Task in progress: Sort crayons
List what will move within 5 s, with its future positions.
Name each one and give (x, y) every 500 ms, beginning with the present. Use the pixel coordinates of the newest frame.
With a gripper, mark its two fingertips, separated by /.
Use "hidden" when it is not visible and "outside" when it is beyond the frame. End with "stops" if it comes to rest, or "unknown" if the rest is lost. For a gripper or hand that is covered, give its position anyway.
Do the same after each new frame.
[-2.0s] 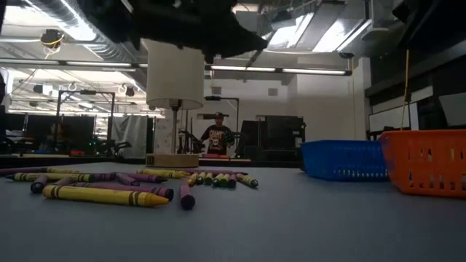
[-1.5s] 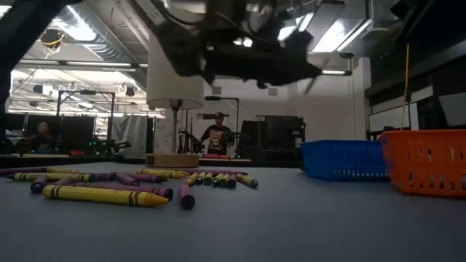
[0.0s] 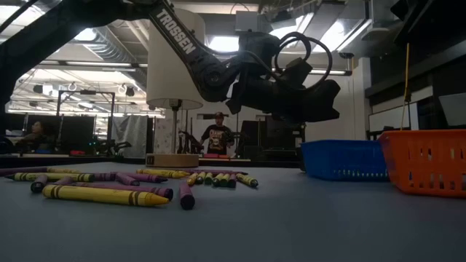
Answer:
green crayon: (247, 180) (247, 180) (247, 180) (247, 180) (247, 180) (247, 180) (246, 180) (248, 180) (252, 178) (280, 146) (326, 106)
robot's left gripper: (333, 114)/(340, 113) (343, 83)/(351, 81) (317, 83)/(323, 80) (272, 118)/(283, 111) (254, 143)/(270, 135) (244, 174)/(260, 170) (239, 187)/(255, 184) (239, 187)/(242, 187) (246, 181)/(247, 181) (261, 167)/(262, 167) (337, 69)/(338, 68)

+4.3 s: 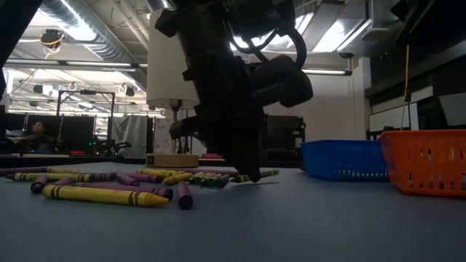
green crayon: (255, 175) (319, 103) (337, 110) (350, 117) hidden hidden hidden hidden hidden hidden hidden
robot's left gripper: (249, 179)/(250, 179) (313, 103)/(314, 103) (354, 62)/(356, 62) (347, 123)/(348, 123) (345, 123)/(350, 123) (341, 124)/(355, 123) (333, 64)/(346, 60) outside (237, 6)/outside (207, 49)/(210, 40) (204, 55)/(207, 46)
robot's right gripper: (417, 32)/(404, 39) (417, 32)/(404, 39) (416, 31)/(404, 39) (416, 30)/(404, 38) (416, 30)/(404, 38) (416, 30)/(404, 38) (416, 30)/(403, 37) (391, 27)/(383, 32) (347, 38)/(345, 42) (283, 45)/(281, 48) (238, 113)/(237, 112)

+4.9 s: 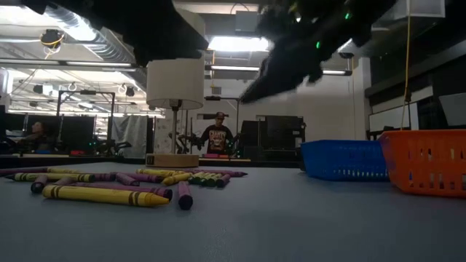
purple crayon: (223, 173) (223, 173) (223, 173) (223, 173) (223, 173) (224, 173) (247, 149) (271, 125) (322, 89) (382, 49) (411, 49)
robot's right gripper: (243, 97)/(242, 97) (231, 150)/(230, 149) (231, 167)/(229, 164) (231, 170)/(230, 166) (236, 174)/(234, 171) (236, 173)/(236, 172) (245, 157)/(244, 156) (287, 114)/(285, 114) (341, 78)/(338, 79) (419, 31)/(416, 31) outside

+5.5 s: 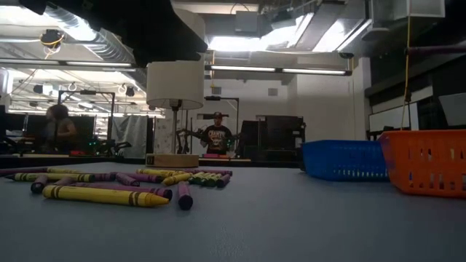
purple crayon: (440, 49) (440, 75) (441, 100) (441, 111) hidden hidden hidden hidden hidden hidden hidden
robot's left gripper: (203, 57)/(206, 49) (203, 57)/(207, 48) (203, 57)/(207, 48) (203, 57)/(206, 49) (165, 113)/(164, 111) (102, 159)/(98, 159) (75, 165)/(66, 165) (75, 165)/(62, 165) (61, 178)/(49, 179) (59, 179)/(57, 179) (64, 179)/(63, 179)
robot's right gripper: outside outside outside outside outside outside outside outside outside (438, 73)/(429, 80) (404, 44)/(388, 50)

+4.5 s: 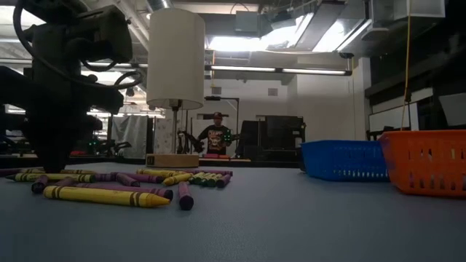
green crayon: (58, 172) (67, 171) (107, 156) (186, 110) (243, 73) (301, 94) (324, 101) (328, 106) hidden hidden hidden
robot's left gripper: (59, 179)/(57, 179) (64, 179)/(63, 179) (103, 164)/(102, 164) (197, 104)/(197, 103) (241, 72)/(242, 71) (304, 93)/(305, 92) (329, 105)/(331, 105) (327, 111)/(328, 110) (322, 113)/(328, 112) (321, 107)/(329, 105) (294, 106)/(300, 106)
robot's right gripper: (438, 73)/(429, 80) (404, 44)/(388, 50) (367, 63)/(354, 70) (336, 58)/(327, 65) (335, 55)/(326, 62) (335, 51)/(325, 58) (335, 55)/(326, 63) (337, 61)/(328, 68) (335, 63)/(327, 70) (335, 62)/(327, 69) (337, 60)/(328, 68)

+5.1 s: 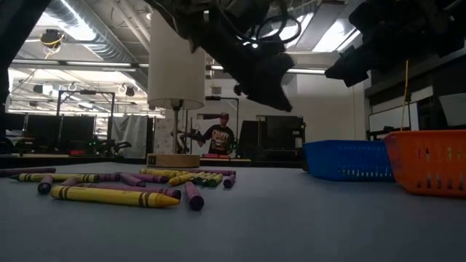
purple crayon: (210, 172) (210, 172) (210, 172) (210, 172) (223, 170) (259, 138) (317, 75) (369, 61) (411, 92) (414, 108) hidden
robot's left gripper: (285, 110)/(291, 110) (249, 145)/(252, 145) (223, 176)/(224, 177) (221, 180)/(222, 180) (232, 176)/(232, 176) (276, 150)/(276, 149) (335, 44)/(335, 44) (389, 28)/(390, 27) (437, 61)/(438, 60) (430, 75)/(443, 68) (426, 77)/(446, 67)
robot's right gripper: (338, 61)/(329, 69) (337, 63)/(329, 71) (337, 64)/(328, 71) (337, 64)/(329, 71) (337, 64)/(328, 71) (330, 68)/(324, 74) (321, 76)/(319, 80) stops

